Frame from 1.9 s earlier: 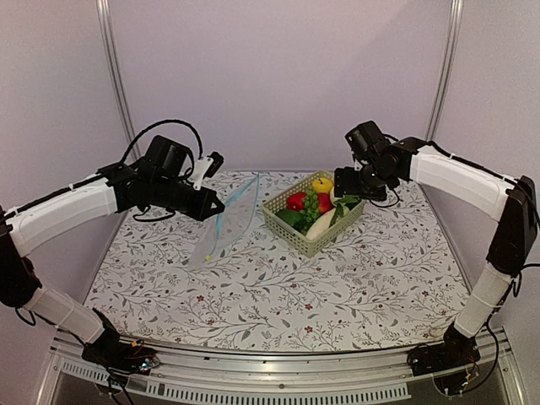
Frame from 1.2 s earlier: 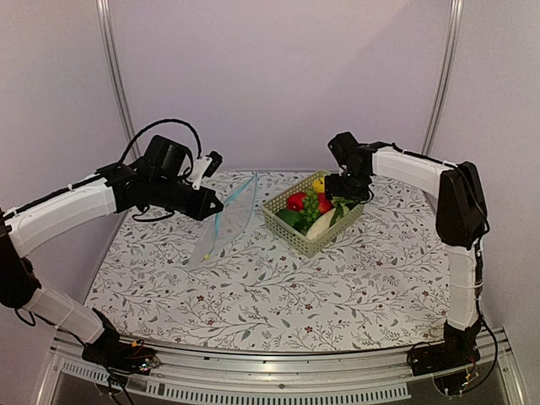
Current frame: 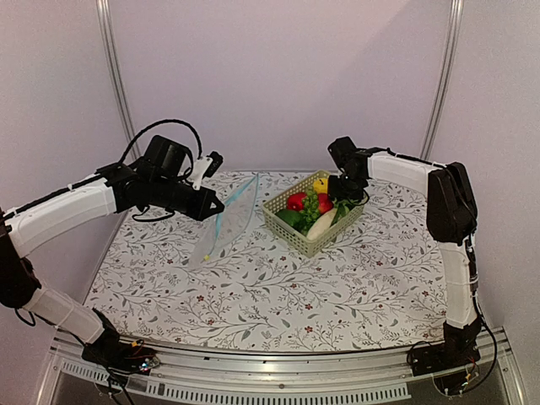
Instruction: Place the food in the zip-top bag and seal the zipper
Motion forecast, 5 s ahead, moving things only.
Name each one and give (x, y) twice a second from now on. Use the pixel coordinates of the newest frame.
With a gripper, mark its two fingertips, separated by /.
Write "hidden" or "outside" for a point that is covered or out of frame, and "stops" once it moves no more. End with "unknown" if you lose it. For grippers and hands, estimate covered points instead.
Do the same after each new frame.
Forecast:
clear zip-top bag: (226, 224) (227, 224) (228, 229) (229, 233) (230, 236) (229, 243) (231, 250) (233, 254) (232, 252) (232, 251) (237, 249)
short white radish with broad leaves: (342, 202) (356, 182) (336, 195) (301, 221) (274, 238) (269, 233) (264, 230) (259, 235) (252, 239) stops
robot's left gripper: (222, 208)/(222, 208) (222, 209)/(222, 209) (226, 214)/(226, 214) (230, 219)/(230, 219) (233, 222)/(233, 222) (238, 224)/(238, 224) (243, 223)/(243, 223) (243, 223)/(243, 223) (244, 221)/(244, 221) (241, 217)/(241, 217) (241, 215)/(241, 215)
robot's right gripper: (333, 197)/(347, 198) (346, 173)/(362, 176) (318, 189)/(332, 193) (281, 231)/(294, 234) (256, 235)/(269, 241) (251, 230)/(266, 237) (249, 216)/(264, 224) (245, 229)/(261, 235) (239, 226)/(255, 232) (236, 228)/(255, 234) (243, 227)/(265, 231)

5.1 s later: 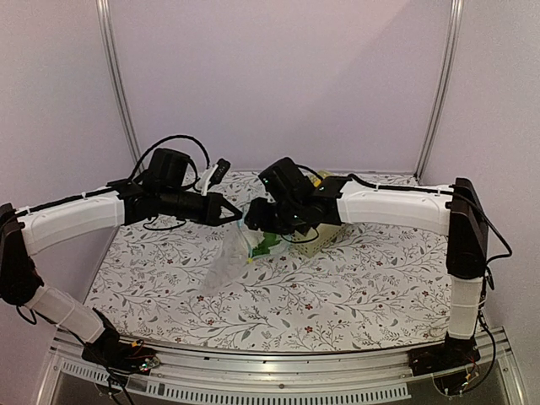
clear zip-top bag: (239, 248) (240, 247) (240, 224) (231, 209) (220, 200) (221, 202) (220, 201) (220, 201) (221, 202) (221, 203) (223, 210)
short white radish with broad leaves: (251, 241) (232, 257) (229, 242) (221, 228) (211, 220) (213, 223) (212, 221) (213, 221) (214, 223) (214, 224) (217, 229)
bunch of green grapes: hidden hidden (310, 210) (310, 210) (310, 210) (310, 210) (310, 212) (310, 212) (310, 211) (311, 189) (314, 176)
robot's left gripper: (240, 215)/(240, 215) (240, 215)/(240, 215) (226, 202)/(226, 202) (213, 184)/(213, 184) (202, 180)/(202, 180) (201, 179)/(201, 179) (201, 179)/(201, 179) (201, 180)/(201, 180) (202, 180)/(202, 180) (202, 180)/(202, 180) (205, 185)/(205, 185)
robot's right gripper: (246, 221)/(263, 224) (249, 227)/(262, 229) (266, 188)/(286, 189) (310, 190)/(331, 190) (312, 207)/(328, 207) (310, 213)/(322, 213) (308, 212)/(320, 212) (312, 211)/(316, 211) (314, 211)/(314, 211) (317, 185)/(317, 185) (321, 169)/(321, 169)

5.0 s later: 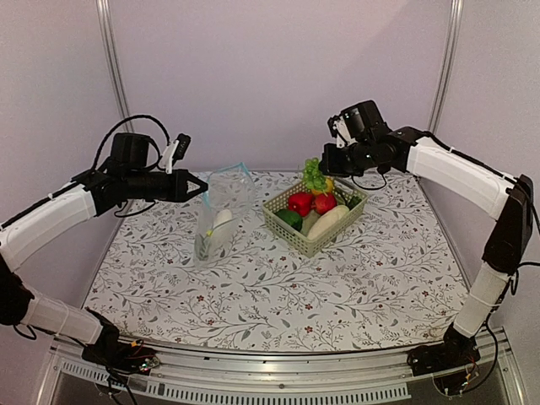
clear zip-top bag: (224, 210) (234, 227) (235, 237) (236, 238) (235, 238) (232, 240) (230, 244) (229, 245) (232, 249) (235, 250) (234, 246)
short white radish with broad leaves: (217, 230) (218, 243) (220, 246) (221, 247) (221, 248) (217, 251) (216, 252) (218, 255) (217, 257) (216, 257) (212, 255)
bunch of green grapes: (314, 175) (298, 180) (275, 209) (259, 228) (261, 224) (253, 224) (248, 227) (238, 223) (235, 242) (233, 255) (229, 253)
robot's left gripper: (206, 187)/(206, 187) (225, 204)/(225, 204) (234, 212)/(234, 212) (236, 212)/(236, 212) (237, 213)/(237, 213) (238, 213)/(238, 213) (240, 214)/(240, 214) (242, 215)/(242, 215) (242, 216)/(242, 216) (241, 215)/(241, 215) (235, 214)/(235, 214)
robot's right gripper: (321, 167)/(321, 167) (307, 171)/(307, 171) (284, 200)/(284, 200) (266, 220)/(266, 220) (266, 216)/(266, 216) (258, 216)/(258, 216) (249, 219)/(249, 219) (242, 210)/(242, 210) (244, 219)/(248, 220) (242, 219)/(255, 223) (247, 209)/(263, 213)

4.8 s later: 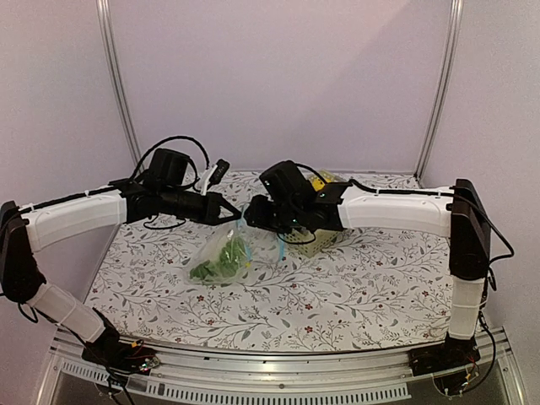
clear zip-top bag: (235, 249) (230, 239) (228, 236) stops
short white radish with broad leaves: (215, 257) (207, 251) stops
bunch of green grapes: (232, 255) (223, 250) (222, 246) stops
green bell pepper: hidden (289, 221) (289, 221) (289, 221) (289, 221) (289, 220) (289, 219) (290, 218) (291, 213) (301, 187) (311, 178)
robot's left gripper: (239, 215)/(239, 215) (226, 209)/(226, 209) (216, 201)/(216, 201) stops
robot's right gripper: (245, 215)/(260, 220) (255, 190)/(279, 194) (294, 209)/(322, 208) (297, 215)/(322, 212) (287, 215)/(311, 213) (280, 218)/(303, 217) (278, 216)/(301, 216) (280, 216)/(300, 216) (284, 212)/(304, 212) (295, 187)/(316, 190) (306, 179)/(327, 182)

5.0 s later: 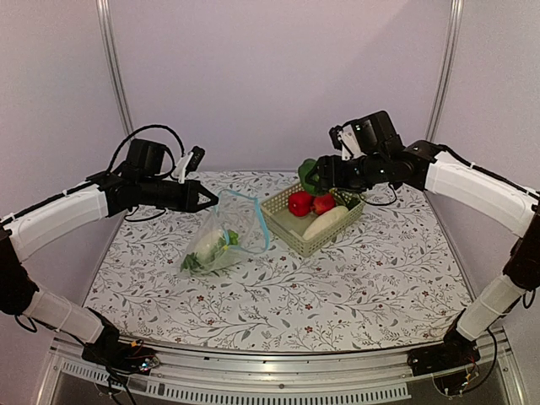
bunch of green grapes: (222, 243) (225, 244) (227, 246) (226, 248) (223, 252) stops
green bell pepper: (313, 177) (283, 195) (260, 215) (247, 227) (242, 231) (236, 239) (235, 244) stops
robot's left gripper: (217, 201)/(217, 201) (219, 202)/(219, 202) (222, 203)/(222, 203) (225, 205)/(225, 205) (227, 207)/(227, 207) (229, 209)/(229, 209) (229, 209)/(229, 209) (226, 207)/(226, 207) stops
robot's right gripper: (307, 180)/(327, 183) (280, 197)/(299, 197) (253, 224)/(272, 222) (242, 234)/(263, 232) (237, 236)/(258, 234) (230, 238)/(256, 236) (228, 237)/(258, 234) (241, 217)/(274, 213) (289, 208)/(323, 204) (305, 200)/(334, 202) (302, 214)/(329, 216)

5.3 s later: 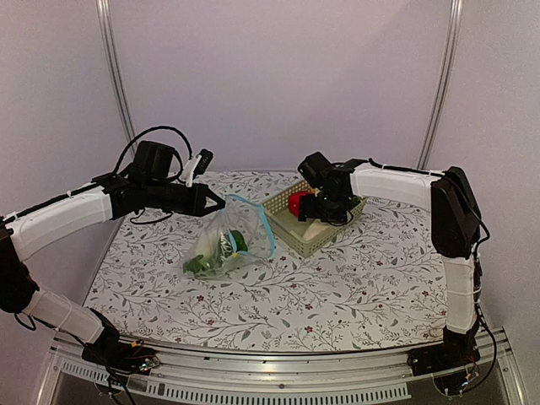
pale green perforated basket: (312, 213) (314, 221) (321, 226) (329, 231) (333, 234) stops
long white radish with frilly leaves: (328, 220) (333, 221) (340, 219) (347, 217) (352, 213) (351, 215) (349, 226) stops
yellow round fruit: hidden (308, 194) (304, 204) (299, 215) (296, 222) stops
red bell pepper: (300, 203) (299, 214) (310, 228) (321, 241) (327, 249) stops
robot's right gripper: (305, 217)/(332, 219) (321, 222)/(348, 224) (333, 228)/(358, 229) (336, 228)/(358, 229) (339, 208)/(362, 209) (337, 212)/(359, 210) (338, 226)/(363, 223) (333, 212)/(360, 210) (317, 223)/(339, 222) (315, 226)/(337, 225) (314, 223)/(334, 222)

